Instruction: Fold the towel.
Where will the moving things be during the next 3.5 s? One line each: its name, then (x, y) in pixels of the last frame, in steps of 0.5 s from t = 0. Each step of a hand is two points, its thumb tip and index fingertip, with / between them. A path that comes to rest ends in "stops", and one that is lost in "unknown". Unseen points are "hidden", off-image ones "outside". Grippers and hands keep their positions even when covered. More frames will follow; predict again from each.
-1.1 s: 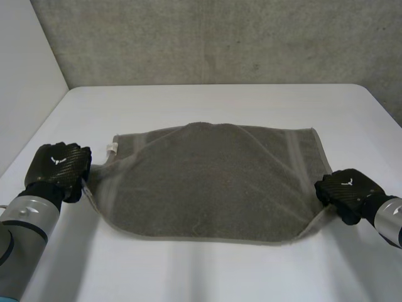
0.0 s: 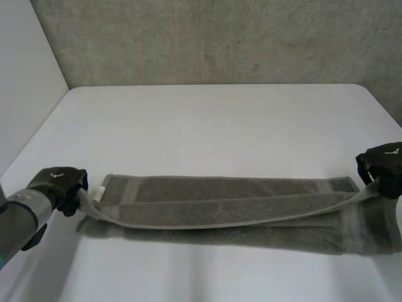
gray towel: (242, 213) (228, 137) (214, 99) (214, 173) (222, 176) (222, 169) (225, 165) (222, 162)
left gloved robot hand: (81, 191)/(85, 186) (82, 108)/(86, 101) (74, 102)/(79, 95) (84, 186)/(87, 177) (94, 166)/(97, 158) (116, 145)/(117, 139) (119, 135)/(120, 128) (106, 138)/(107, 130)
right gloved robot hand: (376, 181)/(368, 182) (363, 102)/(357, 97) (359, 99)/(353, 93) (342, 181)/(334, 176) (342, 170)/(335, 165) (327, 147)/(322, 142) (326, 139)/(321, 133) (331, 140)/(327, 133)

